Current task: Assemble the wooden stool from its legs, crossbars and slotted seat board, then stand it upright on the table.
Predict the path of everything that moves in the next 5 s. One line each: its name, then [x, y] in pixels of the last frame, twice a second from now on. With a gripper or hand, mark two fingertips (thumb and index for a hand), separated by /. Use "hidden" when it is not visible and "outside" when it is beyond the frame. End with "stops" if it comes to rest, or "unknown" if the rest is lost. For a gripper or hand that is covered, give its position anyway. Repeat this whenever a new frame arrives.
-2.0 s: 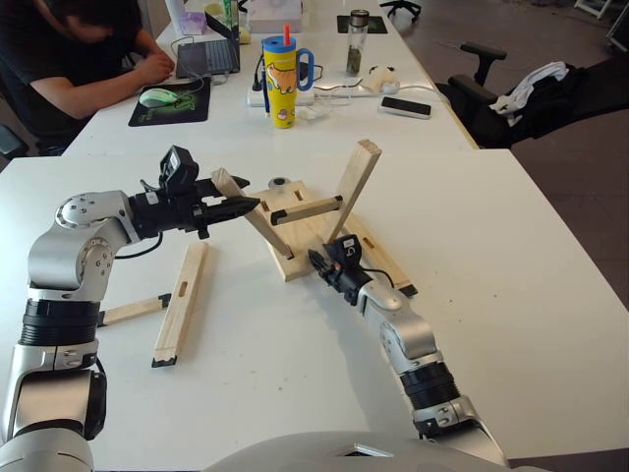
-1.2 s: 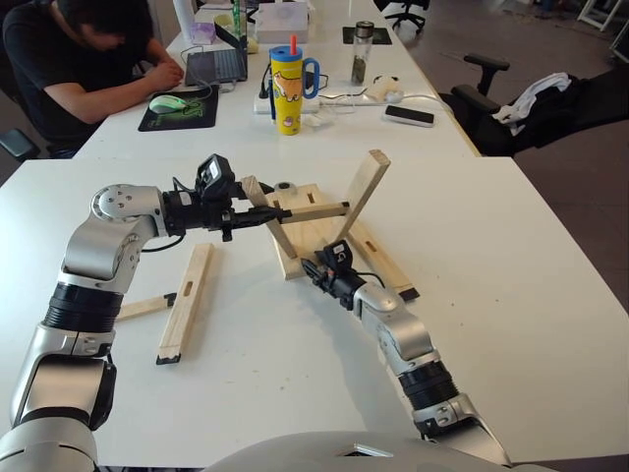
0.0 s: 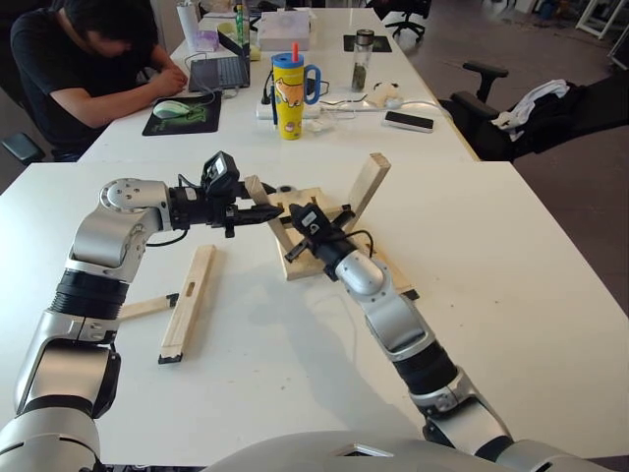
slotted wooden seat board: [310, 232] [312, 232] [310, 230] [308, 229] [307, 229] [306, 229] [312, 226] [312, 226] [302, 229] [298, 229] [295, 240]
wooden stool leg: [272, 218] [276, 215] [273, 214] [269, 214] [269, 214] [267, 213] [271, 210] [271, 210] [255, 210] [248, 209] [237, 206]
wooden stool leg: [360, 201] [366, 200] [365, 200] [363, 199] [362, 199] [359, 199] [363, 199] [363, 199] [348, 203] [340, 205] [312, 221]
wooden crossbar with black ends: [314, 214] [318, 214] [317, 214] [314, 214] [314, 214] [312, 213] [316, 211] [316, 211] [301, 213] [294, 214] [274, 217]
left gripper: [276, 190]/[284, 209] [281, 187]/[287, 206] [272, 195]/[281, 216] [258, 208]/[274, 233] outside [259, 79]/[265, 82] [212, 183]/[218, 182] [180, 155]/[185, 154] [179, 182]/[185, 182] [218, 255]/[223, 257] [229, 282]/[233, 286]
right gripper: [290, 205]/[295, 205] [304, 228]/[309, 228] [313, 253]/[318, 253] [309, 254]/[314, 253] [308, 254]/[313, 253] [306, 255]/[311, 254] [366, 239]/[371, 239] [442, 141]/[448, 141] [381, 189]/[386, 188] [337, 188]/[341, 187] [331, 203]/[335, 201]
hand on the left: [179, 75]/[187, 78] [179, 72]/[187, 75] [174, 70]/[182, 73] [169, 69]/[177, 72] [168, 69]/[175, 72] [164, 69]/[172, 72] [170, 63]/[178, 66] stops
hand on the right: [171, 70]/[182, 73] [171, 67]/[182, 70] [166, 65]/[177, 68] [161, 64]/[172, 67] [160, 64]/[171, 67] [156, 64]/[167, 67] [162, 58]/[173, 61] stops

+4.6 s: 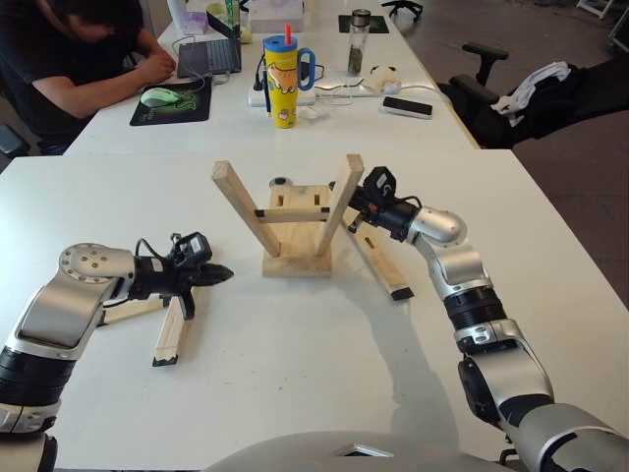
slotted wooden seat board: [298, 229] [295, 242] [292, 256] [293, 267] [300, 272] [304, 267] stops
wooden stool leg: [247, 209] [234, 205] [222, 201] [224, 198] [276, 190] [335, 177] stops
wooden stool leg: [339, 205] [305, 225] [272, 245] [243, 259] [239, 232] [256, 186] [258, 180] stops
wooden crossbar with black ends: [293, 214] [269, 218] [245, 222] [234, 226] [261, 213] [296, 188] [299, 184] stops
wooden crossbar with black ends: [132, 311] hidden hidden hidden [132, 311] [132, 311] [132, 311] [132, 311] [132, 311] [139, 302] [161, 261]
left gripper: [230, 271]/[234, 274] [228, 285]/[232, 288] [227, 299]/[231, 302] [235, 307]/[239, 311] [256, 284]/[259, 288] [257, 241]/[260, 244] [197, 204]/[206, 215] [148, 254]/[154, 274] [119, 292]/[123, 318] [125, 298]/[129, 319] [145, 262]/[153, 276]
right gripper: [329, 184]/[333, 183] [332, 208]/[335, 206] [335, 232]/[337, 228] [339, 258]/[341, 254] [325, 289]/[326, 285] [291, 295]/[293, 291] [298, 253]/[301, 245] [308, 248]/[319, 236] [314, 243]/[329, 229] [313, 238]/[329, 225] [313, 232]/[330, 220]

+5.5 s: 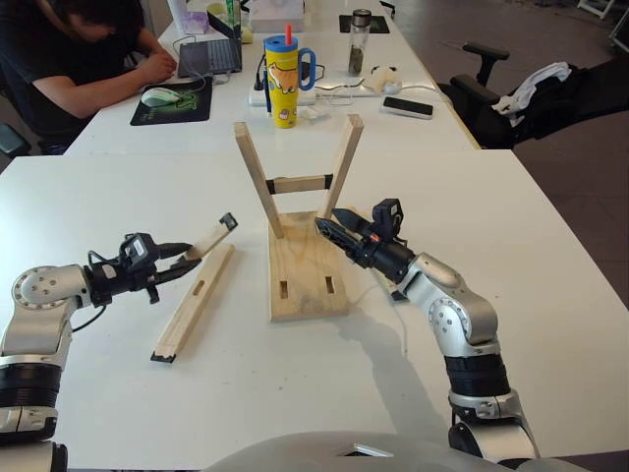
wooden crossbar with black ends: [206, 243] [272, 237] [305, 236] [310, 236] [343, 236] [380, 231] [390, 222] [388, 223] [384, 221] stops
left gripper: [193, 246]/[201, 261] [257, 245]/[268, 258] [290, 242]/[302, 256] [295, 241]/[307, 255] [277, 216]/[296, 231] [261, 193]/[287, 209] [268, 197]/[293, 214] [270, 199]/[296, 216] [276, 201]/[301, 218] [282, 201]/[307, 218] [284, 200]/[309, 218]
right gripper: [316, 219]/[333, 209] [327, 195]/[337, 199] [322, 194]/[333, 201] [318, 202]/[330, 203] [353, 200]/[364, 200] [391, 194]/[402, 194] [404, 188]/[416, 187] [401, 190]/[413, 189] [393, 190]/[404, 189] [383, 193]/[394, 191] [379, 200]/[395, 198]

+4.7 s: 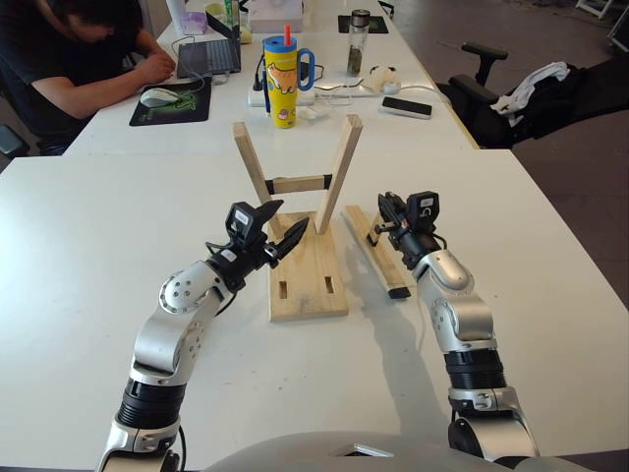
left gripper: [284, 201]/[309, 218] [284, 200]/[309, 218] [284, 201]/[309, 218] [285, 201]/[310, 219] [283, 200]/[307, 218] [285, 200]/[309, 217] [284, 201]/[309, 217] [284, 201]/[309, 216] [277, 202]/[310, 220] [269, 204]/[311, 224] [266, 205]/[308, 227]
right gripper: [379, 195]/[390, 193] [379, 204]/[398, 202] [411, 108]/[423, 108] [393, 128]/[400, 129] [389, 129]/[396, 129] [408, 66]/[415, 67] [371, 148]/[378, 148] [367, 137]/[374, 138] [367, 186]/[381, 184] [367, 250]/[389, 245] [369, 259]/[392, 256]

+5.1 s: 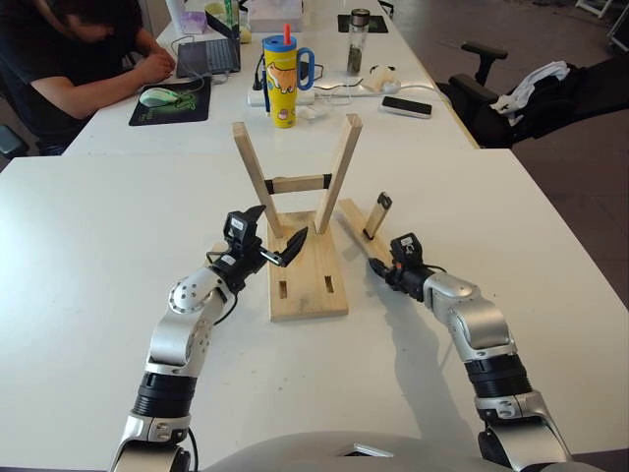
slotted wooden seat board: [306, 264] [304, 262] [304, 262] [304, 262] [304, 262] [304, 262] [301, 255] [302, 244] stops
wooden stool leg: [338, 175] [338, 174] [338, 174] [338, 174] [338, 174] [338, 174] [332, 166] [324, 155] [321, 151] stops
wooden stool leg: [258, 180] [258, 178] [258, 178] [258, 178] [258, 178] [258, 178] [254, 172] [249, 165] stops
wooden crossbar with black ends: [299, 184] [299, 183] [299, 183] [299, 183] [299, 183] [299, 183] [293, 176] [288, 167] stops
wooden stool leg: [374, 243] [413, 116] [353, 171] [327, 209] [327, 223] [292, 214] [248, 195] [237, 193] [248, 211] [255, 220] [258, 220]
wooden crossbar with black ends: [377, 215] [460, 101] [407, 139] [380, 167] [377, 177] [339, 169] [295, 153] [284, 161] [293, 191] [302, 205] [307, 208]
left gripper: [265, 206]/[308, 227] [247, 180]/[290, 201] [274, 167]/[298, 181] [302, 168]/[313, 178] [309, 184]/[319, 190] [276, 182]/[284, 188] [237, 165]/[243, 174] [231, 166]/[240, 179] [247, 185]/[258, 204] [257, 194]/[268, 215] [263, 195]/[273, 217]
right gripper: [370, 259]/[392, 256] [399, 152]/[429, 153] [361, 208]/[382, 198] [349, 245]/[362, 229] [354, 259]/[363, 242] [356, 286]/[361, 265] [340, 299]/[346, 267] [336, 268]/[350, 240] [332, 242]/[351, 238] [321, 242]/[337, 248] [317, 244]/[330, 250]
hand on the left: [165, 61]/[173, 64] [165, 60]/[173, 63] [165, 58]/[174, 61] outside outside outside outside outside outside [115, 68]/[121, 70] [117, 68]/[123, 71]

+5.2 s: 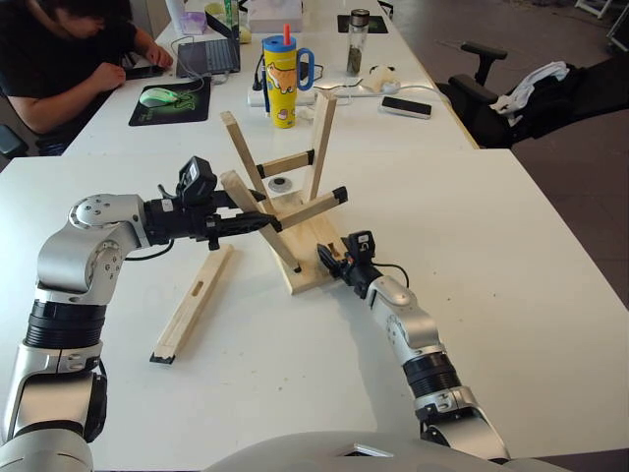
slotted wooden seat board: [305, 241] [305, 241] [306, 242] [306, 243] [293, 249] [289, 247] [288, 246] [287, 245] [283, 248] stops
wooden stool leg: [320, 149] [320, 149] [323, 152] [327, 156] [309, 160] [301, 157] [299, 155] [301, 154] [305, 159] stops
wooden stool leg: [249, 163] [249, 163] [253, 164] [258, 165] [237, 172] [230, 171] stops
wooden crossbar with black ends: [286, 164] [286, 164] [290, 165] [294, 167] [275, 173] stops
wooden stool leg: [260, 221] [262, 223] [273, 228] [276, 233] [270, 244] [265, 243] [264, 242] [263, 242] [242, 244] [225, 245] [225, 245]
wooden crossbar with black ends: [310, 209] [312, 212] [320, 221] [322, 231] [316, 236] [311, 232] [309, 231] [309, 231] [291, 239] [277, 246] [277, 246]
left gripper: [266, 197]/[276, 218] [267, 200]/[277, 221] [281, 206]/[290, 231] [287, 214]/[293, 238] [272, 261]/[278, 284] [202, 120]/[209, 140] [313, 168]/[319, 174] [197, 84]/[203, 84] [191, 185]/[205, 195] [184, 269]/[206, 287] [183, 280]/[211, 296]
right gripper: [317, 244]/[330, 250] [317, 244]/[330, 250] [319, 246]/[332, 252] [318, 249]/[331, 254] [309, 253]/[321, 258] [305, 249]/[317, 255] [303, 248]/[316, 254] [307, 254]/[319, 257] [302, 274]/[319, 272] [300, 290]/[321, 284] [307, 286]/[328, 279]
hand on the left: [119, 68]/[125, 72] [131, 68]/[138, 73] [134, 68]/[141, 74] [100, 35]/[110, 32] [67, 29]/[57, 17] [85, 32]/[94, 29] [75, 31]/[86, 29] [44, 10]/[35, 0] [93, 42]/[93, 40] [133, 68]/[140, 73] [135, 69]/[142, 74]
hand on the right: [153, 62]/[163, 67] [154, 63]/[164, 69] [157, 67]/[168, 73] [159, 72]/[169, 79] [148, 74]/[159, 80] [144, 69]/[155, 73] [147, 65]/[158, 69] [151, 61]/[162, 65] [153, 62]/[164, 67] stops

